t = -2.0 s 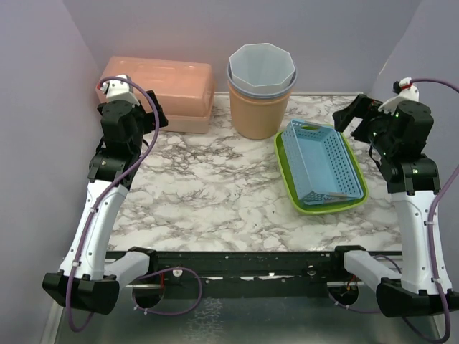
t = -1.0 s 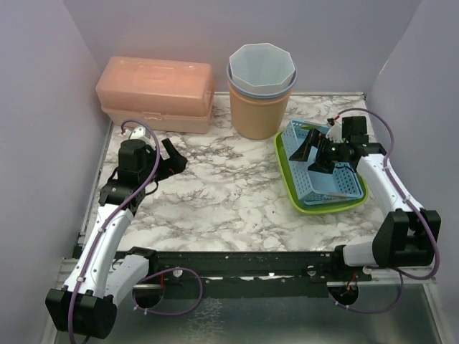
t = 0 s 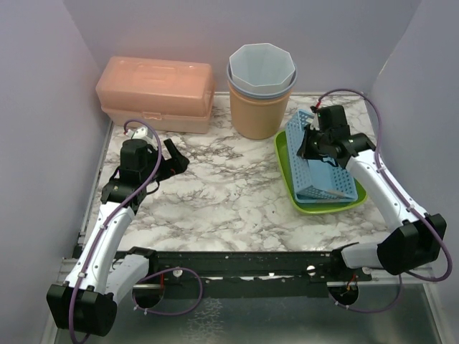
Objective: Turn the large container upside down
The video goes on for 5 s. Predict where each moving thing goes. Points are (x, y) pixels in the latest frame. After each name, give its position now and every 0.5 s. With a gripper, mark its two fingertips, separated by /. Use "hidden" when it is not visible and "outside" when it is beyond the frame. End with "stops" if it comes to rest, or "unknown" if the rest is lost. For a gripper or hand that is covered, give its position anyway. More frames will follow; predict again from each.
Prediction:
blue perforated basket: (320, 158) (323, 162) (322, 163) (300, 170) (284, 172) (276, 173) (276, 173) (276, 173) (276, 173) (277, 172) (279, 168)
blue perforated basket: (321, 166) (322, 166) (322, 166) (301, 172) (284, 175) (276, 176) (276, 176) (276, 176) (276, 176) (277, 175) (279, 171)
green plastic tray: (321, 171) (321, 170) (321, 169) (302, 176) (286, 179) (278, 180) stops
robot's left gripper: (166, 167)/(188, 160) (166, 169)/(188, 161) (166, 170)/(188, 161) (166, 170)/(188, 162) (168, 172)/(190, 163) (179, 176)/(200, 169) (200, 183)/(221, 179) (202, 182)/(222, 177) (203, 182)/(223, 177) (207, 184)/(226, 179) (208, 184)/(227, 180)
robot's right gripper: (301, 153)/(301, 153) (296, 160)/(305, 159) (273, 172)/(295, 172) (234, 183)/(254, 182) (234, 178)/(253, 175) (269, 176)/(290, 180) (269, 176)/(278, 185) (265, 188)/(272, 198) (268, 198)/(274, 212) (283, 194)/(283, 208) (281, 187)/(281, 199)

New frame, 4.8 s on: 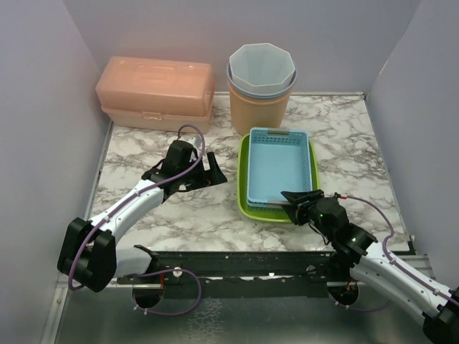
blue perforated basket: (279, 169) (280, 166) (282, 166) (281, 165) (282, 163) (283, 161) (285, 156) (286, 145) (290, 143) (318, 140) (343, 129)
robot's left gripper: (207, 184)/(227, 179) (212, 182)/(231, 177) (229, 184)/(247, 180) (238, 192)/(254, 188) (242, 192)/(258, 188) (241, 183)/(260, 182) (231, 188)/(251, 184) (233, 196)/(254, 192) (229, 199)/(250, 196) (219, 199)/(242, 197) (218, 197)/(242, 195)
robot's right gripper: (284, 192)/(284, 202) (279, 186)/(279, 189) (295, 185)/(295, 191) (289, 182)/(289, 188) (282, 177)/(282, 181) (286, 177)/(286, 179) (288, 176)/(288, 178) (289, 163)/(289, 165) (289, 160)/(289, 162) (315, 160)/(316, 161) (329, 155)/(331, 157)

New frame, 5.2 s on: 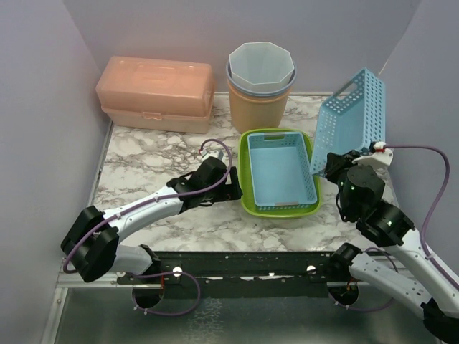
blue perforated basket: (351, 124) (343, 123) (327, 139) (308, 148) (323, 145) (326, 145) (323, 148) (325, 148) (327, 148) (327, 148) (338, 148)
blue perforated basket: (281, 171) (281, 171) (275, 171) (253, 171) stops
green plastic tray: (280, 173) (280, 173) (274, 174) (253, 174) stops
robot's left gripper: (218, 195)/(241, 193) (218, 195)/(241, 193) (218, 195)/(242, 193) (207, 191)/(231, 186) (201, 187)/(225, 182) (201, 189)/(225, 183) (196, 185)/(220, 179) (206, 162)/(230, 149) (207, 153)/(229, 135) (215, 158)/(237, 140) (215, 151)/(237, 132)
robot's right gripper: (332, 153)/(335, 154) (325, 154)/(328, 154) (320, 166)/(322, 166) (299, 173)/(302, 172) (325, 165)/(328, 165) (316, 173)/(319, 172) (317, 179)/(319, 178) (319, 178)/(322, 177) (323, 174)/(326, 173) (325, 174)/(327, 173) (330, 176)/(332, 175)

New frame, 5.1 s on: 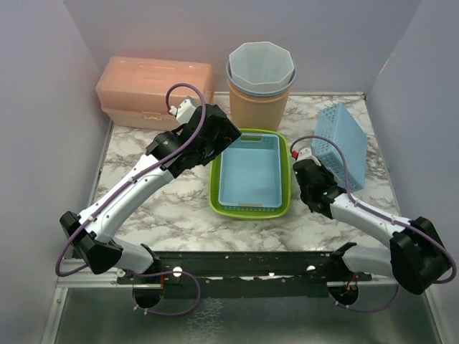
blue perforated basket: (339, 148) (338, 150) (341, 156) (341, 157) (339, 158) (337, 159) (339, 160) (343, 157) (342, 158) (342, 158) (337, 155)
robot's left gripper: (215, 150)/(237, 131) (212, 145)/(231, 124) (210, 142)/(229, 121) (210, 146)/(227, 124) (209, 146)/(226, 125) (184, 169)/(208, 158) (161, 168)/(189, 165) (153, 174)/(180, 172) (149, 175)/(176, 171) stops
robot's right gripper: (329, 175)/(331, 174) (319, 175)/(321, 174) (310, 189)/(316, 185) (306, 191)/(313, 186) (305, 190)/(313, 184) (299, 186)/(311, 178) (300, 186)/(315, 177) (311, 178)/(327, 171) (319, 152)/(342, 162) (359, 153)/(375, 171) (344, 142)/(363, 153)

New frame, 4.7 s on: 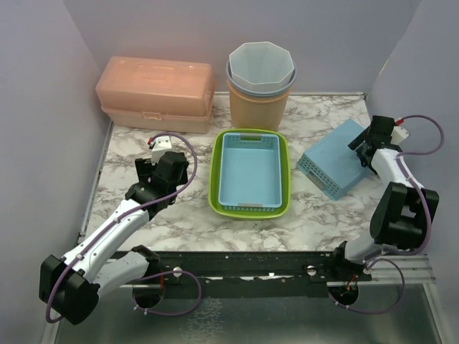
blue perforated basket: (342, 158) (334, 152) (332, 150) (332, 151) (333, 152) (341, 155) (351, 160) (351, 160) (351, 160) (351, 157) (349, 133)
robot's right gripper: (356, 150)/(373, 166) (337, 136)/(359, 143) (306, 131)/(328, 137) (303, 147)/(326, 150) (305, 151)/(329, 154) (306, 162)/(330, 165) (326, 175)/(348, 184) (347, 160)/(360, 183) (357, 166)/(362, 191) (358, 163)/(366, 187) (354, 138)/(365, 158)

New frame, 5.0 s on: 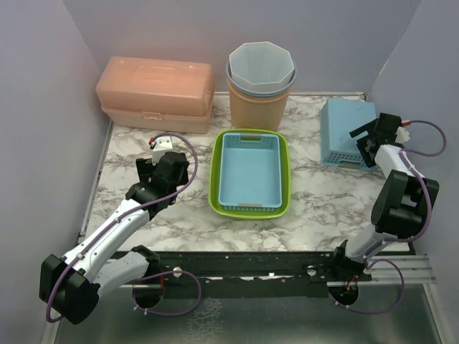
robot's left gripper: (149, 175)/(177, 171) (151, 176)/(178, 172) (152, 176)/(179, 173) (156, 176)/(183, 174) (161, 178)/(187, 178) stops
robot's right gripper: (354, 137)/(365, 158) (355, 129)/(367, 148) (353, 126)/(364, 145) (322, 153)/(330, 165) (258, 194)/(274, 199) (236, 205)/(252, 216) (244, 199)/(250, 211) (243, 198)/(247, 206) (251, 195)/(252, 202) (253, 186)/(254, 192) (254, 180)/(255, 184)

